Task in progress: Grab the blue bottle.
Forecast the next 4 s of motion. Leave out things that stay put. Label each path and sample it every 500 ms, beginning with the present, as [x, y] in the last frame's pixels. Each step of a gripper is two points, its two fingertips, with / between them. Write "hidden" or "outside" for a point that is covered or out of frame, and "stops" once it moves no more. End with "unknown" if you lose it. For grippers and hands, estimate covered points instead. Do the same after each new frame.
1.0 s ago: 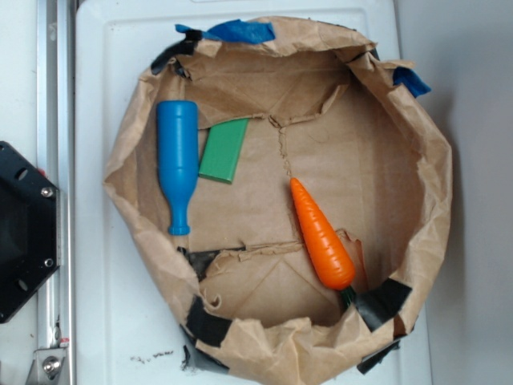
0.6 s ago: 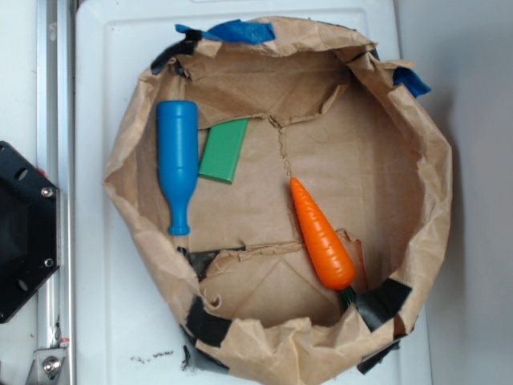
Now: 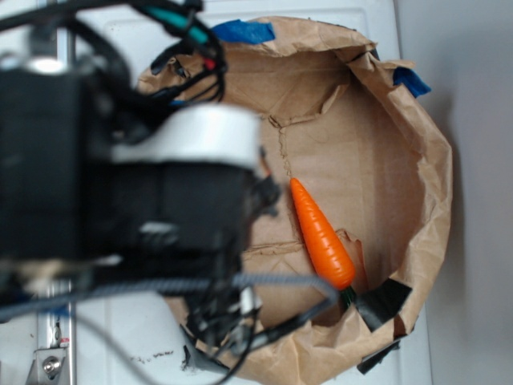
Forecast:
blue plastic bottle: [177, 161] [177, 161] [177, 161] [174, 161] [168, 162] [170, 163] [184, 162] [212, 157] [263, 149]
robot's right gripper: [184, 161]/[225, 258] [211, 124]/[261, 190] [197, 126]/[242, 186] [161, 117]/[211, 174] [146, 123]/[200, 176] [142, 143]/[193, 193] [160, 151]/[200, 197] [169, 151]/[198, 191] [228, 123]/[237, 180]

